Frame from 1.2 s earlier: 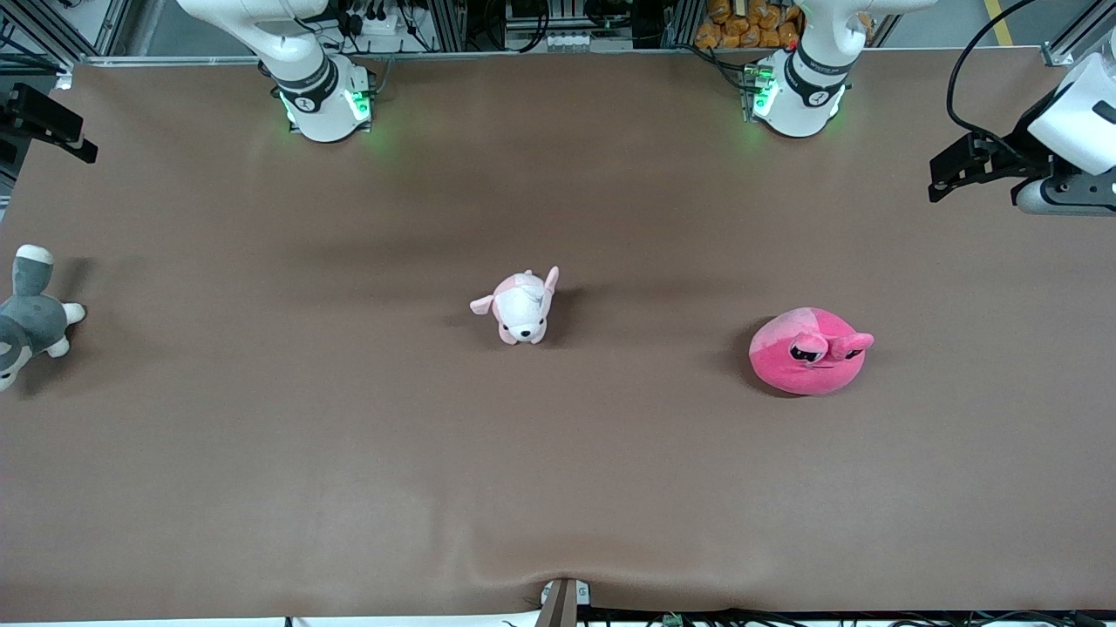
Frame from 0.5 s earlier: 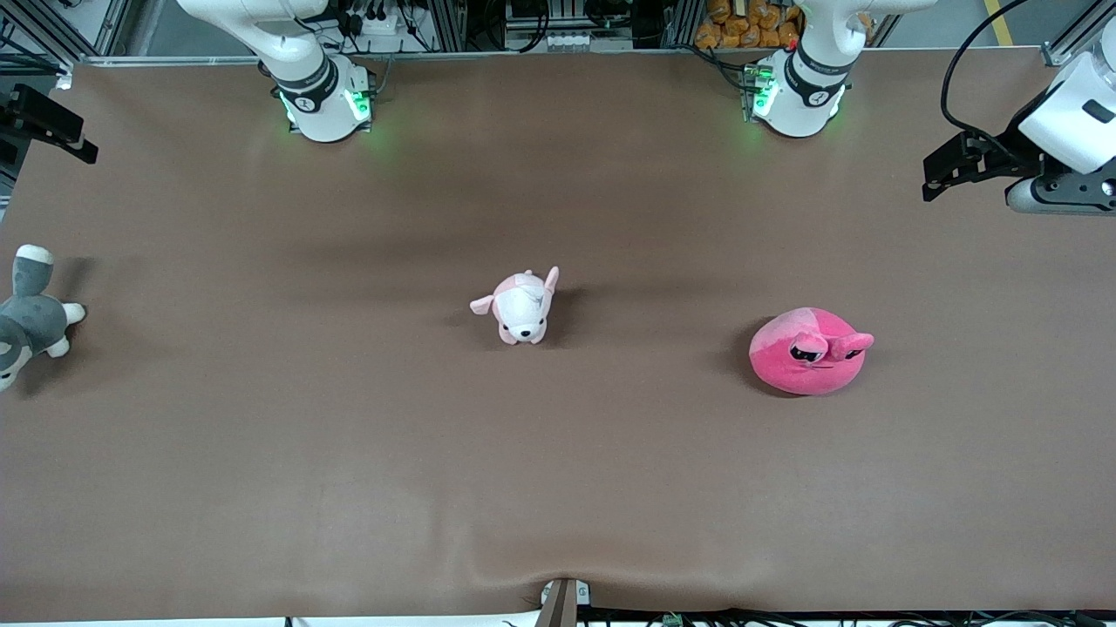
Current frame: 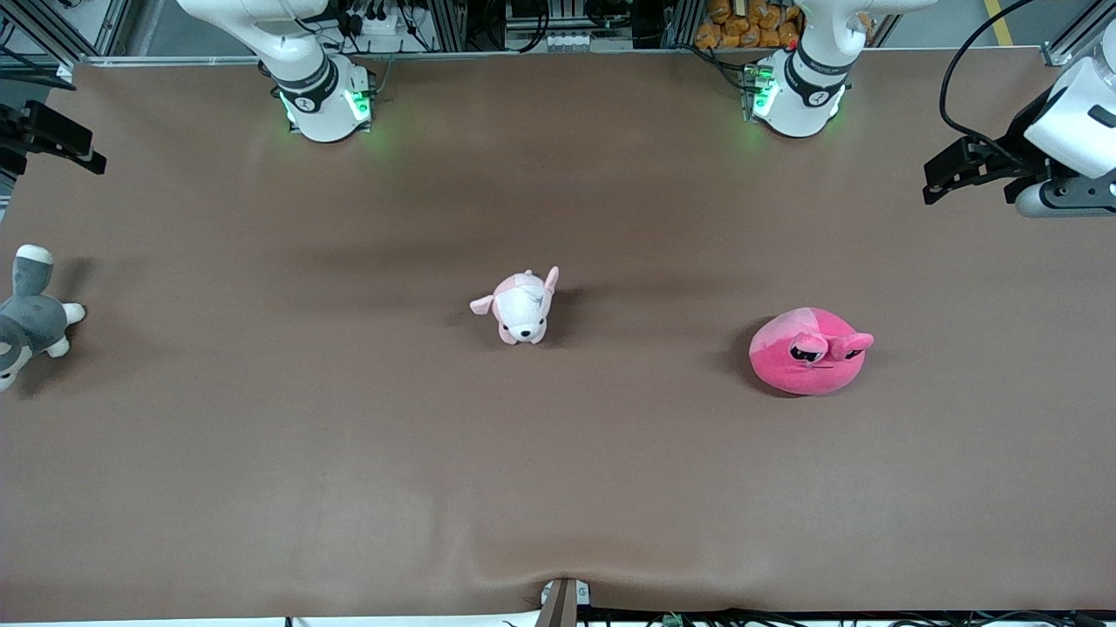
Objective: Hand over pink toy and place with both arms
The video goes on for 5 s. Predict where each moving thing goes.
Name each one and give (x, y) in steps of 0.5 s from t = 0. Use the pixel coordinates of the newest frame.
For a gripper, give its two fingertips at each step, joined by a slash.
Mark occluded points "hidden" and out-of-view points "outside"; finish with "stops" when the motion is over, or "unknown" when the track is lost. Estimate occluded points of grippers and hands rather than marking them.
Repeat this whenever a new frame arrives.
bright pink round plush toy: (809, 352) (809, 352) (809, 352) (809, 352) (809, 352) (809, 354) (812, 372) (781, 369) (691, 331) (608, 307) (562, 309)
robot's left gripper: (929, 202)/(1005, 199) (923, 242)/(986, 224) (890, 293)/(936, 260) (858, 328)/(876, 280) (858, 370)/(858, 320) (843, 370)/(843, 325) (842, 358)/(841, 345) (830, 363)/(829, 356) (714, 309)/(714, 302) (623, 287)/(624, 280) (571, 286)/(572, 279)
robot's right gripper: (27, 167)/(101, 166) (41, 191)/(113, 192) (10, 255)/(86, 257) (53, 325)/(133, 320) (176, 319)/(225, 345) (332, 273)/(353, 326) (465, 262)/(467, 322) (520, 295)/(488, 356) (525, 294)/(494, 355) (519, 249)/(505, 313) (528, 240)/(518, 296)

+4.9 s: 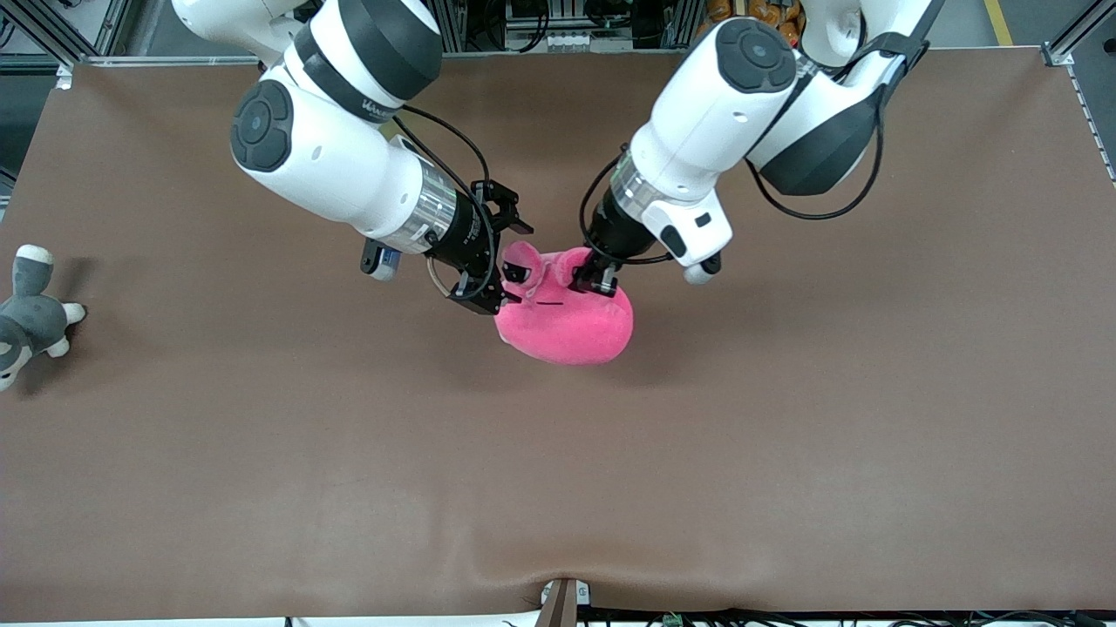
bright pink round plush toy: (563, 308) (560, 312) (536, 320) (395, 349) (264, 369) (234, 342) (236, 351) stops
robot's left gripper: (576, 286)/(577, 279) (572, 290)/(573, 283) (591, 313)/(591, 295) (653, 358)/(668, 304) (802, 363)/(837, 317) (851, 315)/(907, 289) (913, 268)/(980, 261) (979, 239)/(1051, 237) (965, 221)/(1039, 222) (968, 218)/(1043, 218) (969, 211)/(1046, 210)
robot's right gripper: (528, 234)/(517, 298) (520, 268)/(517, 285) (493, 291)/(492, 299) (383, 323)/(382, 330) (202, 345)/(201, 351) (180, 329)/(180, 334) (184, 324)/(186, 343) (131, 302)/(141, 354) (107, 229)/(143, 269) outside/(66, 184) (10, 184)/(85, 185)

